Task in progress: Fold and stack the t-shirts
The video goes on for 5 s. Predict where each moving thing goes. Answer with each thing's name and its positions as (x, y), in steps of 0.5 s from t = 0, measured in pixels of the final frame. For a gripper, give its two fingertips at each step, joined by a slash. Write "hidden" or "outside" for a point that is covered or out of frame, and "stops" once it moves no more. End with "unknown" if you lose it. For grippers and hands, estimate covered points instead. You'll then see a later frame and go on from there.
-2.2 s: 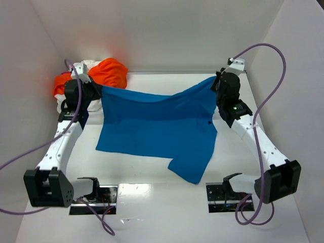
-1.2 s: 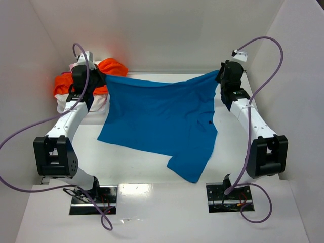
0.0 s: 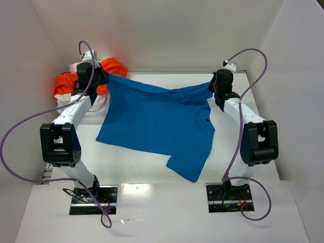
blue t-shirt: (159, 123) (160, 126) (160, 128) (160, 130) stops
robot's left gripper: (107, 73)/(107, 73) (109, 80)/(109, 80) (109, 84)/(109, 84) (109, 85)/(109, 85) (110, 87)/(110, 87) (110, 87)/(110, 87) (111, 87)/(111, 87) (111, 88)/(111, 88) stops
robot's right gripper: (213, 83)/(213, 83) (212, 87)/(212, 87) (209, 105)/(209, 105) (203, 114)/(203, 114) (199, 117)/(209, 124) (199, 106)/(212, 115) (205, 103)/(214, 108) (204, 103)/(209, 105) (204, 104)/(208, 106) (205, 107)/(205, 107) (215, 108)/(215, 108)

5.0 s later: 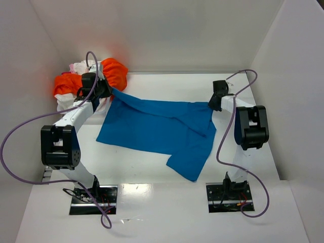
blue t-shirt: (161, 130) (169, 128) (174, 127) (178, 127) (178, 127) (178, 127) (178, 127) (178, 127) (180, 126) (183, 126) (185, 126)
robot's left gripper: (112, 89)/(112, 89) (116, 90)/(116, 90) (124, 101)/(124, 101) (123, 111)/(132, 109) (114, 110)/(129, 105) stops
robot's right gripper: (213, 108)/(213, 108) (219, 108)/(219, 108) (228, 102)/(228, 102) (226, 101)/(228, 102) (208, 96)/(222, 103) (199, 119)/(199, 119) (201, 133)/(201, 133) (203, 135)/(203, 135) (209, 132)/(209, 132) (222, 131)/(222, 131) (227, 131)/(227, 131)

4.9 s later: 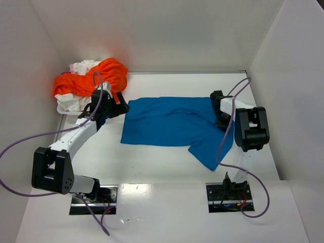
blue t-shirt: (184, 126) (190, 128) (191, 128) (191, 128) (191, 128) (191, 128) (191, 128) (191, 128) (187, 126) stops
robot's left gripper: (114, 112)/(128, 107) (115, 112)/(129, 107) (119, 111)/(132, 107) (130, 105)/(141, 102) (133, 107)/(143, 104) (135, 108)/(143, 105) (137, 107)/(142, 105) (139, 104)/(140, 104) (135, 101)/(135, 101) (132, 100)/(134, 99) (132, 100)/(134, 99)
robot's right gripper: (227, 131)/(227, 131) (237, 131)/(237, 131) (226, 111)/(233, 114) (194, 100)/(201, 102) (174, 105)/(178, 105) (164, 105)/(168, 106) (158, 109)/(162, 109) (155, 112)/(159, 112) (157, 114)/(157, 114) (151, 114)/(161, 114) (154, 112)/(160, 111)

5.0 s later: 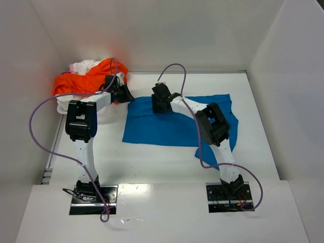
robot's left gripper: (132, 100)/(134, 99) (132, 99)/(133, 99) (133, 98)/(133, 98) (125, 97)/(133, 94) (132, 104)/(137, 102) (131, 108)/(138, 106) (137, 108)/(140, 106) (132, 101)/(132, 101) (128, 98)/(128, 98) (128, 103)/(130, 102) (128, 104)/(131, 102)
robot's right gripper: (154, 112)/(160, 111) (158, 111)/(158, 111) (161, 117)/(161, 117) (161, 119)/(161, 119) (162, 119)/(162, 119) (162, 119)/(162, 119) (162, 119)/(162, 119) (161, 118)/(161, 118) (164, 114)/(171, 114) (196, 99)/(204, 100) (223, 101)/(231, 105)

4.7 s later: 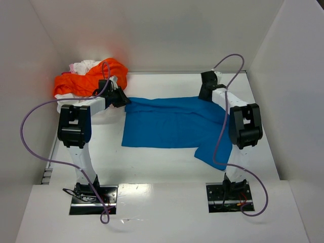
robot's left gripper: (128, 103)/(130, 102) (128, 103)/(131, 102) (128, 103)/(131, 102) (129, 103)/(129, 103) (127, 104)/(132, 102) (127, 99)/(135, 96) (129, 93)/(137, 90) (132, 100)/(140, 98) (133, 102)/(135, 102) (131, 97)/(133, 97) (131, 99)/(132, 98)
robot's right gripper: (204, 98)/(211, 100) (225, 102)/(234, 106) (224, 105)/(227, 107) (229, 106)/(229, 106) (232, 106)/(232, 106) (228, 89)/(236, 93) (223, 91)/(232, 95) (225, 91)/(234, 95) (226, 95)/(231, 98) (226, 96)/(231, 98) (228, 96)/(228, 96)

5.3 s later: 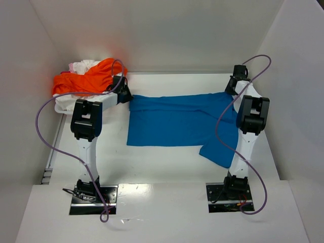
blue t-shirt: (188, 124) (190, 122) (190, 122) (190, 121) (190, 121) (190, 121) (190, 121) (190, 121) (193, 120) stops
robot's left gripper: (131, 99)/(131, 99) (130, 98)/(135, 96) (137, 95)/(145, 93) (134, 100)/(144, 97) (131, 107)/(140, 104) (133, 106)/(139, 104) (134, 106)/(138, 105) (136, 106)/(136, 106) (135, 108)/(135, 108) (134, 110)/(134, 110) (130, 107)/(130, 107)
robot's right gripper: (230, 93)/(230, 93) (233, 94)/(234, 94) (231, 92)/(232, 92) (231, 91)/(232, 91) (230, 86)/(234, 88) (230, 87)/(234, 88) (229, 91)/(233, 93) (231, 92)/(231, 92) (234, 89)/(234, 89) stops

